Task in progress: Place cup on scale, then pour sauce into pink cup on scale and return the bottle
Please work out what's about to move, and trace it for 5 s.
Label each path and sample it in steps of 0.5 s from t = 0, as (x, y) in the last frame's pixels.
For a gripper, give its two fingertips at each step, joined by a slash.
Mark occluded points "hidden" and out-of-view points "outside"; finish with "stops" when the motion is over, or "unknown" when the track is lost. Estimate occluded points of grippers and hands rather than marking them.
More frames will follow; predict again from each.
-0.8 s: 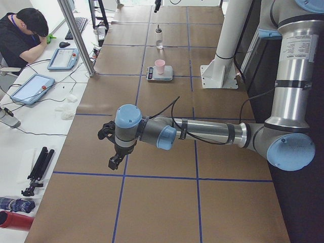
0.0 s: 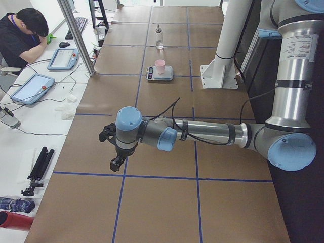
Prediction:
robot's left gripper: (118, 169)/(130, 155) (127, 180)/(138, 164) (136, 190)/(145, 173) (142, 188)/(150, 171) (142, 186)/(149, 168) (141, 185)/(148, 167) (141, 185)/(148, 167) (143, 185)/(146, 166) stops
robot's right gripper: (156, 3)/outside (158, 5)/(155, 1) (159, 7)/(157, 3) stops

